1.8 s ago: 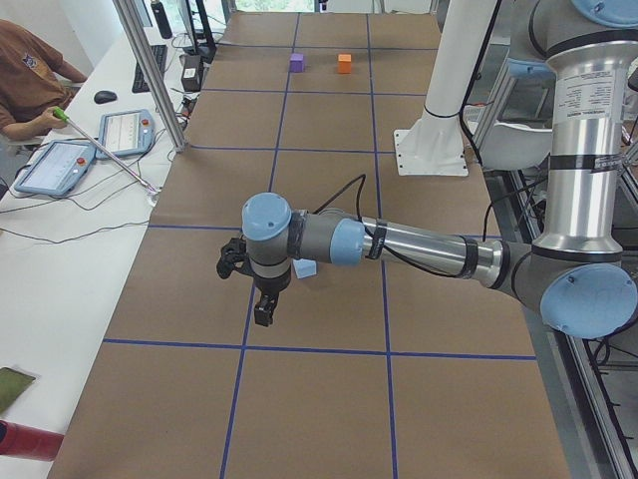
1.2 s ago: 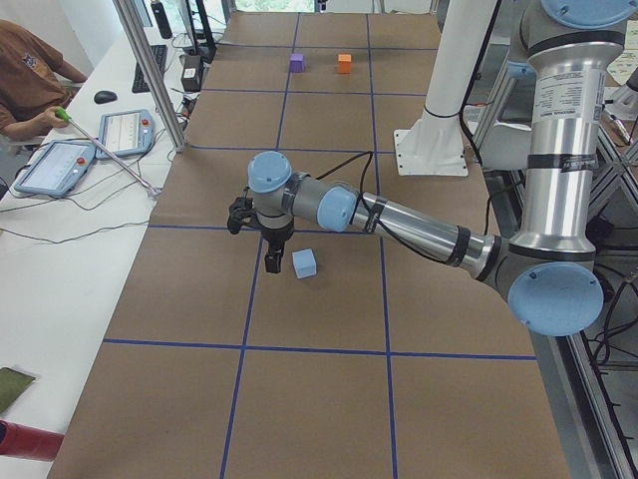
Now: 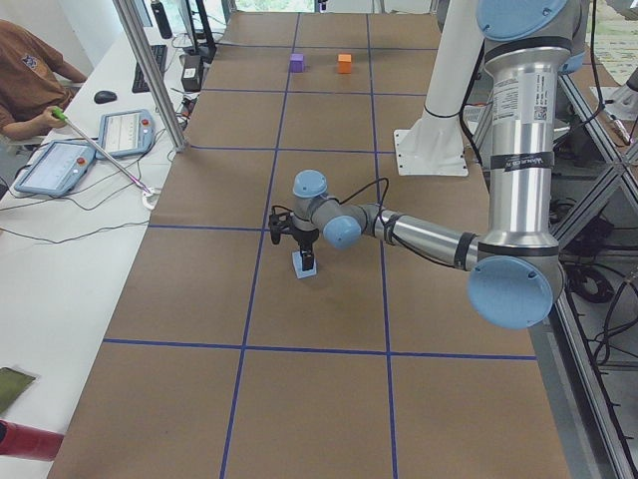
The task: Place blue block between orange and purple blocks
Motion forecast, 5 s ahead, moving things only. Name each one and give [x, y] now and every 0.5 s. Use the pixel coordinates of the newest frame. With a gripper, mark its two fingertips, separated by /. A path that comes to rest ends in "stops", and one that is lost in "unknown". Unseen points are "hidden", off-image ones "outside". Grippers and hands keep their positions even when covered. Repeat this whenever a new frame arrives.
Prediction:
light blue block: [304, 263] [304, 263] [304, 263] [304, 250] [305, 203] [306, 156] [306, 136] [307, 139] [308, 141] [310, 144] [311, 146]
robot's left gripper: [305, 270]/[301, 247] [309, 273]/[305, 250] [308, 276]/[305, 254] [308, 271]/[306, 256] [307, 229]/[306, 216] [306, 161]/[307, 149] [305, 141]/[308, 131] [307, 146]/[310, 137] [311, 151]/[314, 142] [310, 152]/[315, 139] [299, 137]/[303, 122]
robot's right gripper: [324, 13]/[320, 7] [324, 13]/[320, 7] [324, 13]/[321, 7] [324, 13]/[320, 6] [324, 12]/[320, 5] [323, 10]/[320, 3] [321, 9]/[320, 3] [321, 9]/[320, 3] [320, 9]/[319, 3] [319, 8]/[318, 3] [312, 2]/outside

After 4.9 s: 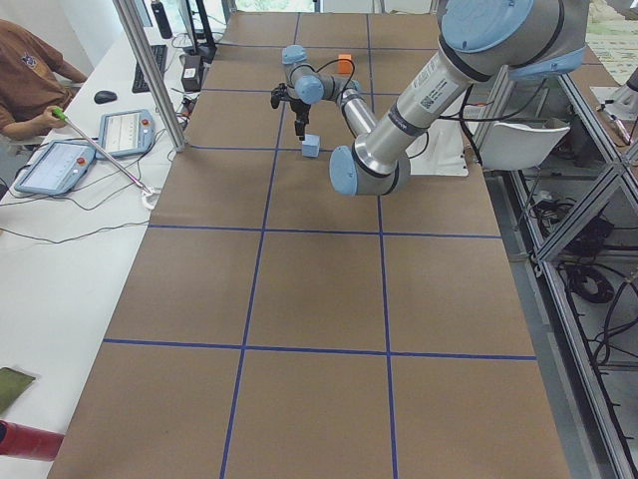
light blue block: [311, 146] [311, 146] [311, 146] [311, 146] [311, 146] [311, 146] [311, 146] [311, 146] [310, 122] [308, 86] [306, 50]
robot's left gripper: [302, 141]/[307, 126] [287, 136]/[292, 120] [261, 185]/[270, 167] [238, 236]/[252, 215] [233, 258]/[248, 234] [229, 272]/[245, 248] [228, 274]/[245, 249] [228, 273]/[245, 249] [228, 273]/[244, 248] [228, 271]/[245, 246] [229, 265]/[246, 240]
robot's right gripper: [315, 5]/outside outside outside [315, 64]/[316, 54] [313, 121]/[315, 108] [311, 145]/[312, 131] [312, 148]/[313, 134] [312, 153]/[313, 139] [312, 150]/[314, 141] [312, 101]/[313, 93] [307, 54]/[306, 46]

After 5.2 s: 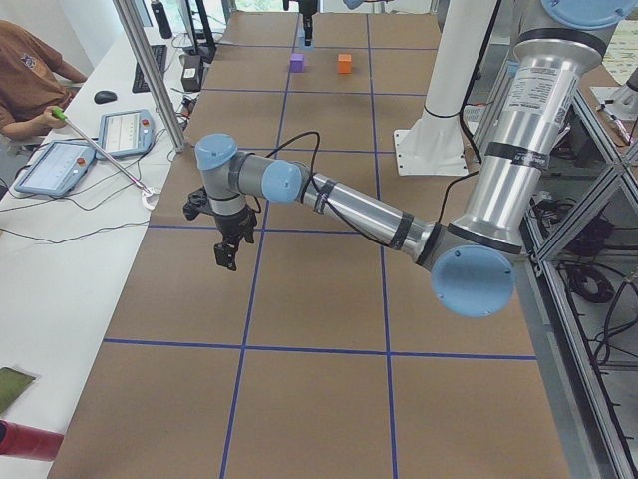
light blue block: [305, 38] [310, 42] [314, 47] [313, 57] [316, 62] stops
robot's left gripper: [233, 270]/[250, 245] [246, 298]/[263, 272] [253, 317]/[268, 289] [253, 318]/[269, 291] [252, 319]/[268, 291] [252, 318]/[267, 291] [251, 318]/[267, 290] [250, 317]/[266, 290] [249, 320]/[265, 292] [258, 350]/[276, 318] [277, 365]/[292, 330]
robot's right gripper: [308, 47]/[307, 39] [314, 45]/[312, 38] [316, 54]/[315, 48] [316, 64]/[315, 57] [318, 68]/[318, 62] [319, 70]/[319, 64] [320, 70]/[319, 62] [318, 60]/[317, 51] [314, 22]/[311, 14] [317, 14]/[313, 7] [319, 14]/[317, 7]

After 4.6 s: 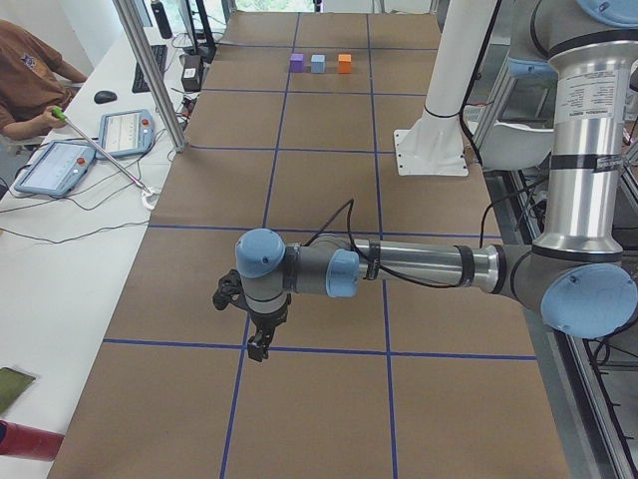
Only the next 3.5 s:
robot's left gripper: [265, 356]/[282, 323] [277, 365]/[293, 331] [277, 364]/[292, 330] [276, 363]/[292, 329] [276, 363]/[291, 328] [276, 364]/[292, 329] [279, 364]/[288, 328] [279, 364]/[287, 327]

